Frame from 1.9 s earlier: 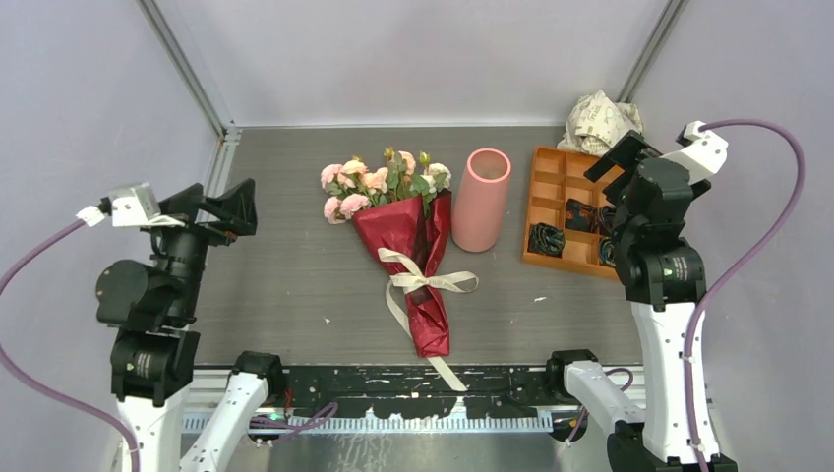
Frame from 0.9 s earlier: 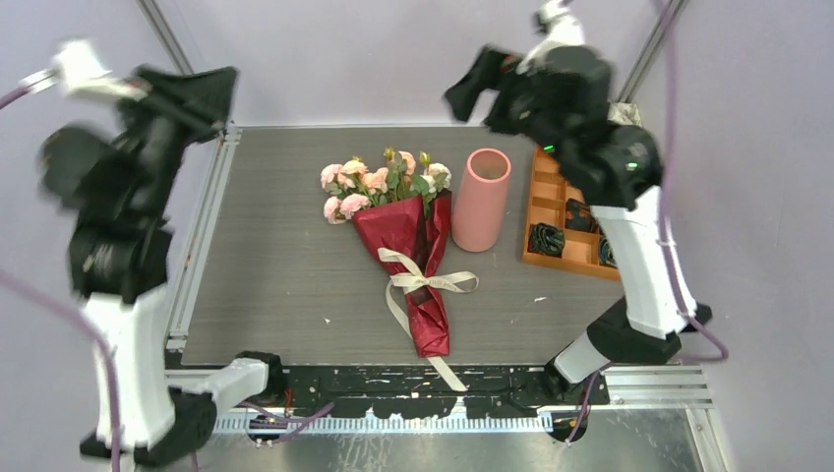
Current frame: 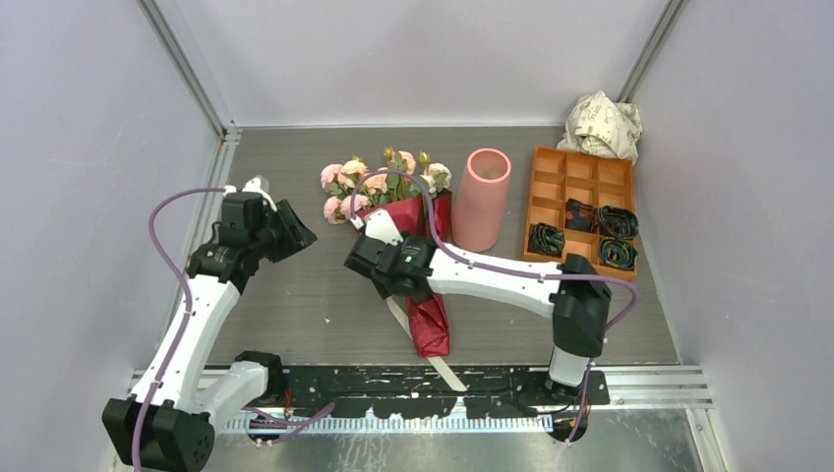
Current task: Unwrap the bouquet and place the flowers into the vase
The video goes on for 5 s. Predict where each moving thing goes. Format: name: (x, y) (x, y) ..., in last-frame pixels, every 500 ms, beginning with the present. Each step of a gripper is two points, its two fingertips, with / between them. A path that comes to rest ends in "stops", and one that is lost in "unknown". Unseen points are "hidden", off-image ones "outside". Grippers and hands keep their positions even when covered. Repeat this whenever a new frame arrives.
flower bouquet in red wrapping: (397, 235) (397, 235) (397, 235) (396, 235) (391, 235) (391, 235) (390, 235) (389, 236) (386, 238) stops
cream ribbon: (425, 301) (425, 301) (424, 301) (422, 301) (410, 305) (405, 305) (415, 288) (425, 271) (432, 257) (428, 283) (420, 314)
robot's left gripper: (299, 242)/(313, 235) (297, 241)/(310, 235) (297, 243)/(310, 237) (304, 245)/(316, 239) (323, 246)/(334, 241) (351, 255)/(361, 252) (378, 246)/(384, 245) (402, 218)/(406, 217) (388, 255)/(392, 255) (365, 252)/(375, 251) (357, 281)/(371, 281)
robot's right gripper: (391, 281)/(415, 267) (388, 289)/(405, 277) (400, 275)/(409, 268) (403, 268)/(403, 268) (396, 268)/(398, 267) (393, 272)/(394, 271) (410, 272)/(410, 272) (422, 241)/(422, 241) (535, 133)/(535, 133) (506, 162)/(512, 161) (478, 179)/(525, 177)

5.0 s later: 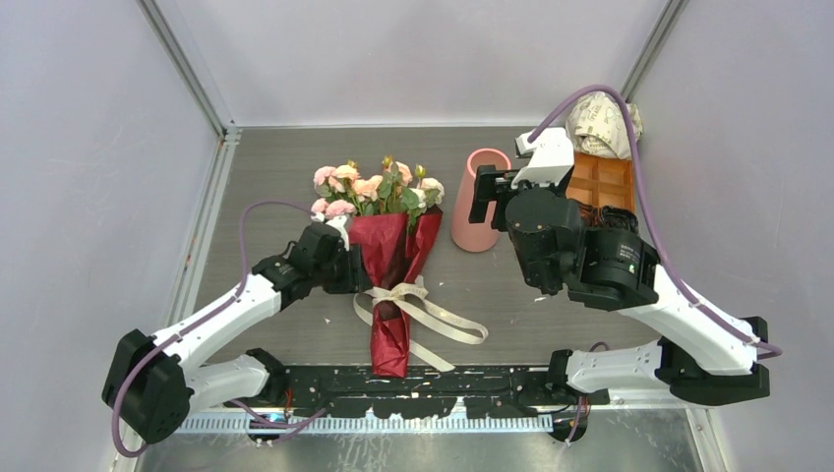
cream ribbon: (420, 317) (420, 317) (420, 317) (419, 316) (407, 307) (376, 286) (355, 292) (353, 300) stops
robot's left gripper: (356, 283)/(370, 283) (356, 295)/(368, 295) (349, 289)/(361, 289) (358, 295)/(362, 295) (350, 261)/(350, 261) (296, 224)/(296, 224) (229, 225)/(240, 220) (296, 275)/(308, 272) (333, 292)/(341, 289) (346, 292)/(353, 289) (352, 294)/(358, 292)
robot's right gripper: (478, 180)/(524, 177) (470, 186)/(516, 183) (457, 195)/(502, 191) (452, 200)/(495, 196) (424, 223)/(465, 216) (393, 260)/(428, 248) (389, 281)/(421, 268) (386, 304)/(414, 291) (385, 299)/(407, 288) (386, 293)/(406, 284) (387, 289)/(407, 281)

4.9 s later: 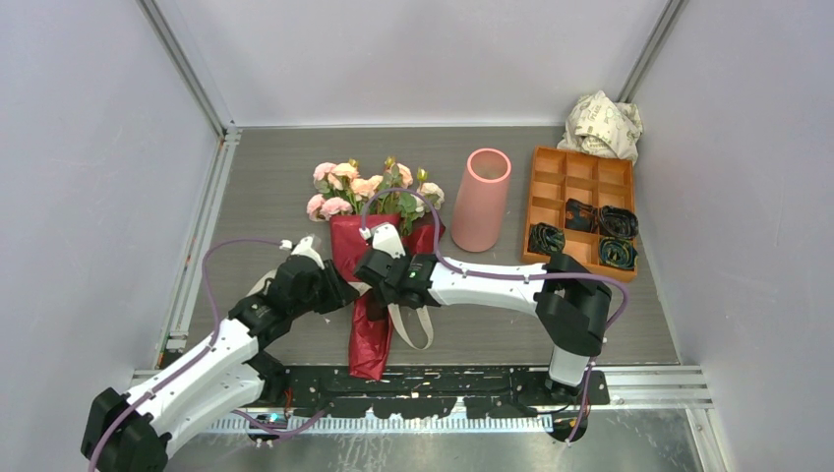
cream ribbon: (349, 297) (348, 296) (351, 292) (361, 287) stops
robot's left gripper: (350, 293)/(356, 291) (356, 293)/(361, 292) (356, 287)/(359, 286) (346, 275)/(347, 275) (367, 270)/(374, 270) (370, 274)/(378, 275) (368, 283)/(376, 284) (366, 277)/(367, 277) (348, 271)/(348, 271) (342, 275)/(343, 275) (339, 274)/(340, 274)
robot's right gripper: (387, 290)/(407, 281) (386, 289)/(406, 280) (394, 281)/(401, 278) (404, 274)/(409, 272) (407, 272)/(419, 269) (403, 270)/(421, 265) (403, 270)/(421, 265) (402, 270)/(420, 265) (399, 271)/(416, 266) (384, 277)/(403, 273) (384, 286)/(400, 282)

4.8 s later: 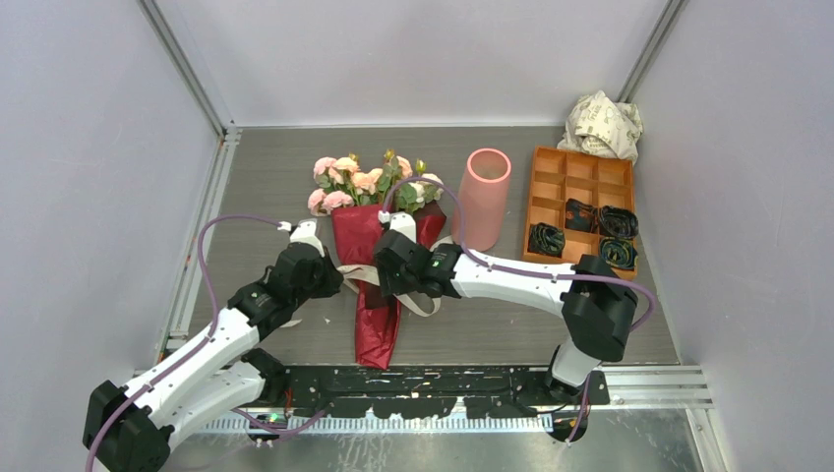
robot's left gripper: (339, 274)/(340, 274) (338, 273)/(339, 273) (321, 261)/(322, 261) (310, 258)/(311, 258) (321, 253)/(325, 252) (320, 254)/(324, 253) (322, 255)/(326, 253) (322, 256)/(326, 255) (335, 258)/(341, 256) (368, 262)/(375, 260) (384, 263)/(390, 262)
robot's right gripper: (382, 285)/(400, 280) (392, 287)/(398, 285) (412, 274)/(413, 274) (441, 263)/(447, 262) (417, 269)/(432, 265) (399, 277)/(413, 271) (388, 269)/(402, 263) (384, 275)/(397, 269) (391, 273)/(392, 272) (404, 270)/(404, 270) (404, 270)/(404, 270)

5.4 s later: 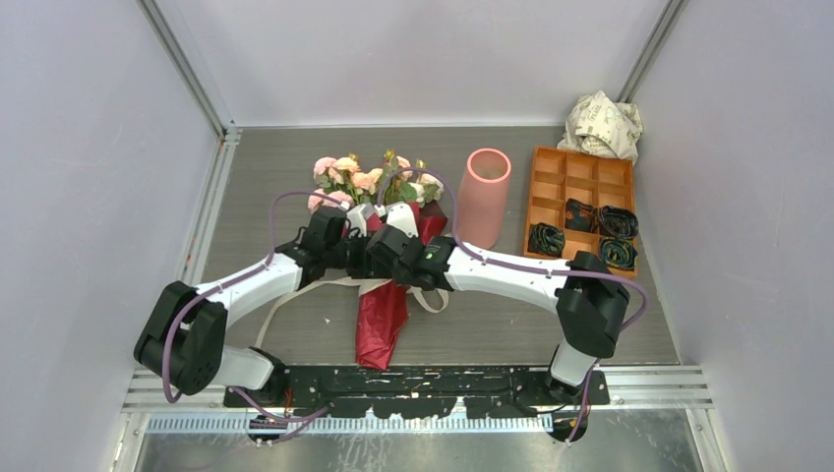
cream ribbon: (356, 289) (355, 289) (366, 284) (388, 275) (406, 277) (413, 279) stops
robot's left gripper: (390, 273)/(396, 273) (388, 271)/(391, 271) (371, 267)/(372, 267) (337, 264)/(339, 264) (301, 272)/(305, 270) (317, 264)/(322, 262) stops
robot's right gripper: (404, 267)/(404, 267) (405, 264)/(405, 264) (431, 259)/(431, 259) (492, 259)/(492, 259) (505, 262)/(519, 265) (415, 281)/(432, 276) (391, 285)/(406, 276) (395, 274)/(404, 268) (396, 276)/(410, 266) (401, 284)/(415, 273) (400, 295)/(414, 282)

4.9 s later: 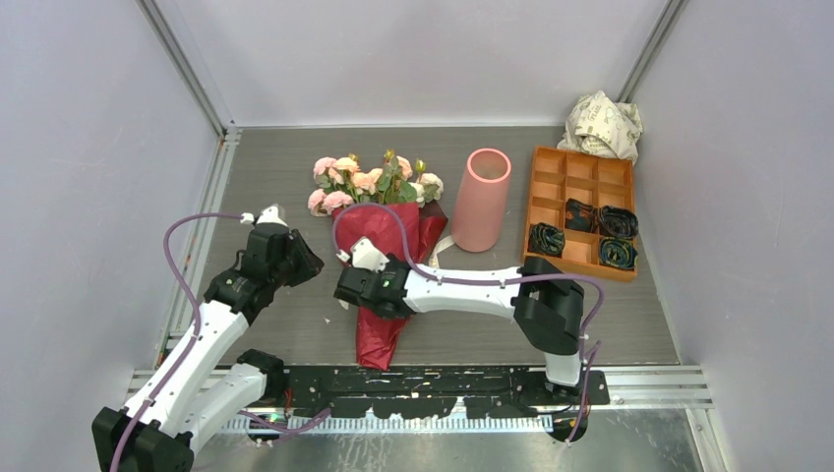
cream ribbon: (413, 279) (413, 279) (413, 279) (414, 275) (415, 274) (423, 272) (433, 274) (444, 279) (445, 279) (425, 269) (393, 281)
robot's left gripper: (314, 264)/(320, 261) (314, 265)/(320, 262) (315, 265)/(320, 262) (321, 263)/(326, 261) (331, 261)/(337, 259) (346, 254)/(353, 252) (396, 248)/(405, 250) (393, 254)/(405, 260) (405, 278)/(405, 278) (358, 228)/(358, 228) (243, 241)/(249, 237)
robot's right gripper: (400, 294)/(414, 281) (402, 284)/(416, 270) (408, 270)/(412, 266) (412, 257)/(413, 256) (431, 253)/(434, 252) (487, 233)/(487, 233) (538, 253)/(548, 257) (542, 256)/(562, 265) (545, 256)/(564, 266) (534, 252)/(554, 260) (500, 245)/(521, 250)

